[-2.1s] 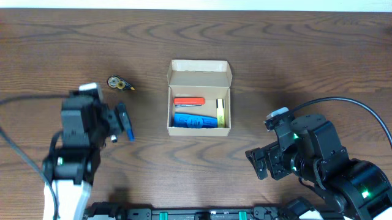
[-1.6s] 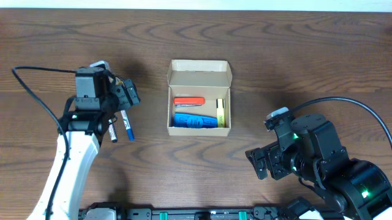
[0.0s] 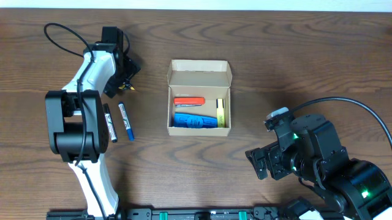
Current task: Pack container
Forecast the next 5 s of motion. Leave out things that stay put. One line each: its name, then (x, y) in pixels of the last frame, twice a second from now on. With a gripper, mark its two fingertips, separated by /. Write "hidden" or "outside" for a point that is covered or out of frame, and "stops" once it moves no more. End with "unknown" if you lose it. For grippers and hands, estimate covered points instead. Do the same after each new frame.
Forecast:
correction tape dispenser: (120, 83) (120, 83) (120, 83) (117, 73) (158, 83) (192, 104) (190, 109) stops
robot's left gripper: (112, 91)/(130, 73) (114, 91)/(128, 77) (117, 88)/(125, 81) (117, 85)/(122, 81) (159, 74)/(166, 78) (192, 99)/(192, 107) (191, 104)/(191, 111) (189, 99)/(191, 113) (179, 88)/(189, 105) (119, 102)/(136, 109) (113, 118)/(131, 118)

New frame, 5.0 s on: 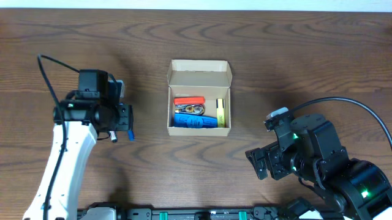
blue-capped marker: (126, 121) (126, 121) (129, 117) (131, 112) (134, 108) hidden (197, 119) stops
robot's left gripper: (113, 118)/(131, 118) (112, 117)/(130, 114) (117, 121)/(131, 118) (123, 116)/(125, 115) (134, 98)/(136, 98) (197, 100)/(198, 101) (199, 109)/(199, 110) (202, 105)/(201, 117) (178, 87)/(187, 101) (96, 105)/(112, 107) (92, 123)/(116, 119)

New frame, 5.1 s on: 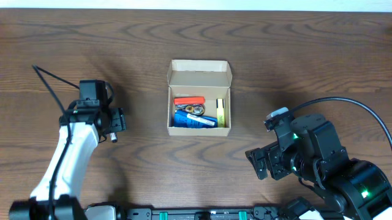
black-capped marker: (110, 123) (110, 123) (111, 119) (111, 115) (111, 111) (198, 100) (197, 105) stops
robot's left gripper: (95, 124)/(118, 120) (101, 126)/(123, 122) (105, 127)/(121, 123) (112, 126)/(115, 125) (115, 107)/(116, 107) (193, 105)/(194, 106) (194, 112)/(194, 113) (187, 102)/(191, 115) (162, 86)/(162, 87) (147, 75)/(148, 75) (163, 83)/(163, 83)
robot's right gripper: (247, 154)/(279, 139) (247, 154)/(279, 139) (247, 154)/(279, 139) (247, 154)/(279, 139) (247, 154)/(279, 139) (247, 154)/(279, 139) (247, 154)/(279, 139) (247, 154)/(279, 139) (247, 153)/(279, 139) (254, 112)/(254, 112) (246, 78)/(246, 78)

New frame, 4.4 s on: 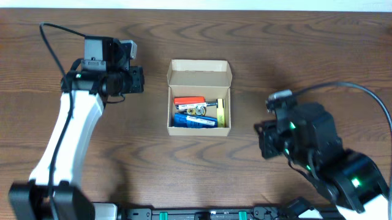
correction tape dispenser: (193, 111) (193, 111) (193, 111) (192, 108) (192, 102) hidden hidden hidden hidden hidden hidden
cardboard box with hinged lid: (199, 98) (199, 97) (199, 96) (199, 87) (197, 85) (195, 98) (194, 101) stops
red stapler: (189, 101) (189, 101) (189, 101) (188, 98) (188, 91) hidden hidden hidden hidden hidden hidden
blue plastic eraser: (195, 121) (195, 121) (195, 121) (195, 118) (193, 111) hidden hidden hidden hidden hidden hidden
yellow highlighter: (221, 113) (221, 113) (221, 113) (220, 109) (219, 104) hidden hidden hidden hidden hidden hidden
robot's left gripper: (143, 77)/(143, 77) (160, 83)/(160, 83) (168, 75)/(168, 75) (174, 72)/(174, 71) (173, 58)/(173, 58) (172, 58)/(172, 58) (167, 83)/(167, 83) (173, 105)/(173, 105) (172, 110)/(172, 110) (161, 101)/(161, 101) (153, 109)/(154, 109)
robot's right gripper: (257, 123)/(259, 123) (247, 79)/(247, 79) (230, 80)/(230, 80) (220, 76)/(220, 76) (218, 69)/(218, 69) (219, 67)/(219, 67) (226, 82)/(226, 82) (218, 106)/(218, 106) (220, 112)/(220, 112) (243, 98)/(243, 98) (238, 96)/(238, 96)

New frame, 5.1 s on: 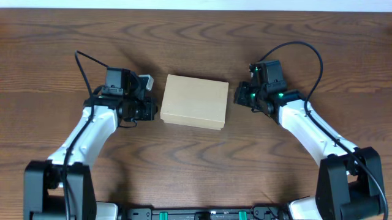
robot's left gripper: (156, 109)/(157, 109) (167, 115)/(168, 115) (164, 122)/(165, 122) (155, 134)/(155, 134) (134, 142)/(162, 155) (133, 142)/(162, 155) (107, 149)/(141, 160) (117, 132)/(147, 141) stops
robot's right gripper: (236, 94)/(236, 94) (230, 87)/(230, 87) (235, 96)/(235, 96) (265, 121)/(265, 121) (265, 150)/(296, 147) (265, 150)/(297, 147) (265, 151)/(297, 148) (265, 151)/(296, 148) (265, 151)/(296, 148) (265, 151)/(296, 148) (254, 154)/(285, 143)

